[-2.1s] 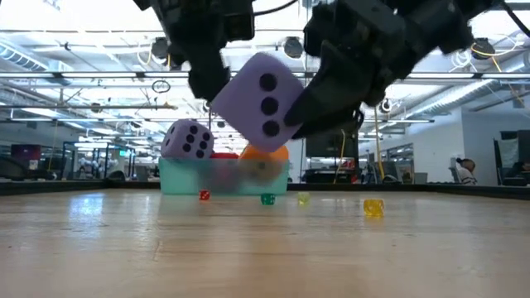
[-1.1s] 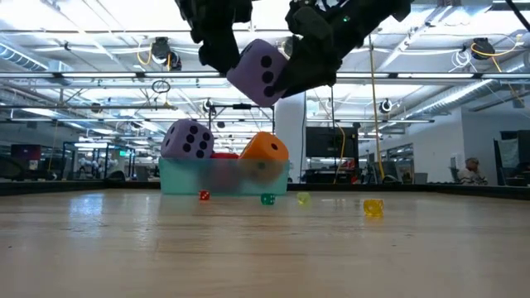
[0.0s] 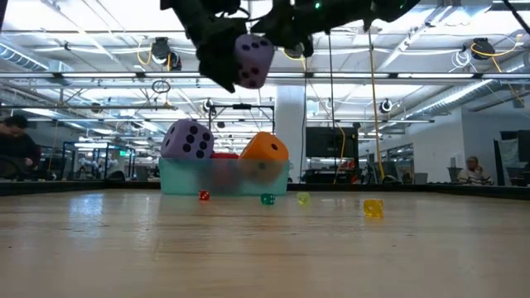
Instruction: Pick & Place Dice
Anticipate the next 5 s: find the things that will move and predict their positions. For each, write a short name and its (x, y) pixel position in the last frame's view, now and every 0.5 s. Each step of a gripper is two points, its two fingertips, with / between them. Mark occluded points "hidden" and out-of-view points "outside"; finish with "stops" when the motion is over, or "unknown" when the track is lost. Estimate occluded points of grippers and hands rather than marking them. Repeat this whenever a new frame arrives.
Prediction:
large purple foam die: (252, 61) (248, 70) (243, 79) (235, 100) (229, 118) (226, 118) (220, 119) (214, 121) (211, 126) (208, 131) (206, 132)
large purple foam die: (187, 144) (187, 144) (187, 144) (187, 144) (186, 146) (179, 146) (171, 146) (165, 146) stops
large orange foam die: (263, 157) (263, 157) (263, 157) (263, 157) (262, 158) (256, 158) (249, 157) (244, 158) stops
large red foam die: (221, 171) (221, 171) (221, 171) (221, 171) (220, 171) (215, 171) (208, 171) (204, 171) stops
translucent teal bin: (224, 176) (224, 176) (224, 176) (224, 176) (222, 176) (215, 176) (207, 176) (201, 176) stops
robot's left gripper: (237, 91)/(242, 83) (228, 96)/(233, 89) (224, 99)/(229, 92) (215, 114)/(219, 109) (206, 134)/(211, 130) (201, 136)/(205, 132) (190, 138)/(193, 134) (182, 128)/(185, 124) (185, 124)/(188, 118) (186, 121)/(188, 113) (187, 120)/(189, 111)
robot's right gripper: (250, 39)/(257, 47) (246, 58)/(253, 66) (246, 63)/(253, 70) (238, 85)/(246, 92) (234, 100)/(242, 105) (233, 103)/(240, 108) (231, 104)/(238, 110) (230, 105)/(237, 113) (225, 100)/(231, 108) (222, 96)/(228, 106) (226, 75)/(232, 86)

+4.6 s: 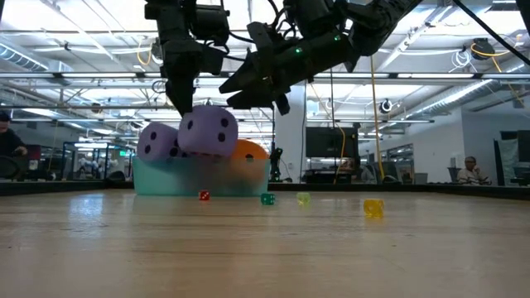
large purple foam die: (208, 132) (205, 132) (191, 155) (174, 171) (174, 171) (174, 171) (174, 171) (174, 171) (174, 171) (172, 171) (169, 171)
small red die: (204, 195) (204, 195) (209, 196) (216, 199) stops
robot's left gripper: (186, 121)/(188, 112) (188, 118)/(191, 109) (208, 97)/(212, 88) (212, 85)/(214, 69) (227, 70)/(231, 47) (225, 67)/(227, 42) (195, 10)/outside outside outside outside outside
robot's right gripper: (222, 96)/(228, 106) (230, 67)/(236, 78) (239, 53)/(245, 64) (236, 34)/(238, 51) (235, 27)/(237, 47) (234, 26)/(238, 47) (238, 13)/(238, 37) (234, 75)/(241, 86) (216, 101)/(222, 114) (203, 100)/(213, 119) (189, 129)/(207, 146)

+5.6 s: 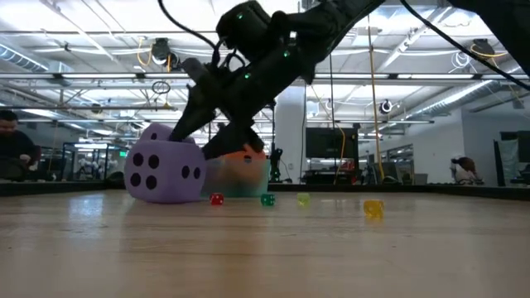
large purple foam die: (165, 171) (130, 170) (133, 160) (163, 122) (197, 118) (209, 129) (208, 132) (208, 134) (211, 136) stops
large purple foam die: (166, 147) (166, 147) (166, 147) (166, 147) (168, 155) (173, 167) (173, 169) stops
large orange foam die: (243, 162) (243, 162) (243, 162) (243, 162) (244, 163) (246, 165) (247, 168) (248, 171) stops
robot's right gripper: (175, 156)/(198, 172) (154, 166)/(172, 178) (160, 138)/(172, 148) (179, 89)/(188, 98) (212, 95)/(217, 99) (223, 116)/(228, 118) (223, 127)/(233, 132) (221, 124)/(233, 130) (226, 125)/(238, 131) (226, 123)/(239, 129) (227, 114)/(241, 122)

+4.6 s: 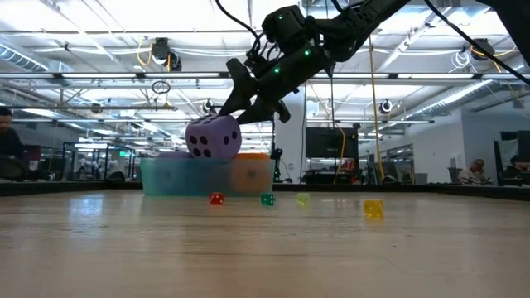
robot's left gripper: outside outside outside outside outside outside (190, 2)/outside stops
robot's right gripper: (226, 122)/(239, 129) (227, 111)/(241, 120) (223, 92)/(237, 104) (228, 4)/(232, 31) outside (306, 44)/(295, 66) (326, 122)/(308, 127) (308, 156)/(298, 158) (299, 172)/(302, 175) (285, 171)/(292, 177) (305, 192)/(301, 192)

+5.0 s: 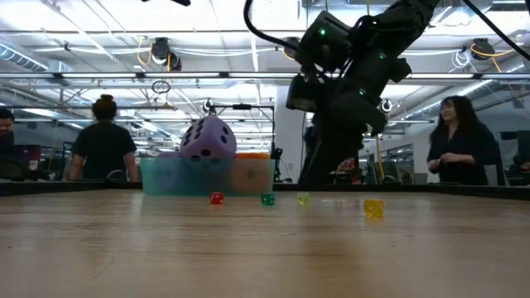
small green die: (267, 199) (223, 199) (193, 199) stops
small pale lime die: (303, 198) (257, 197) (236, 207) (232, 209) stops
robot's right gripper: (305, 192)/(301, 192) (308, 206)/(306, 204) (295, 190)/(295, 196) (241, 125)/(243, 137) (216, 147)/(217, 154) (217, 174)/(217, 177) (213, 186)/(213, 187) (208, 184)/(207, 184) (209, 186)/(205, 183) (213, 189)/(206, 184) (212, 199)/(205, 193)

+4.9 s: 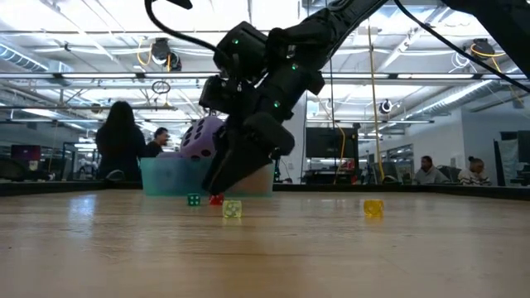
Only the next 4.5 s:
small red die: (216, 199) (216, 199) (216, 199) (216, 199) hidden hidden hidden hidden hidden (246, 147)
robot's right gripper: (212, 198)/(206, 193) (211, 198)/(205, 193) (216, 201)/(208, 196) (220, 212)/(211, 206) (215, 212)/(209, 207) (216, 212)/(215, 211) (219, 180)/(218, 179) (236, 126)/(236, 127) (246, 133)/(246, 133) (246, 148)/(246, 147)

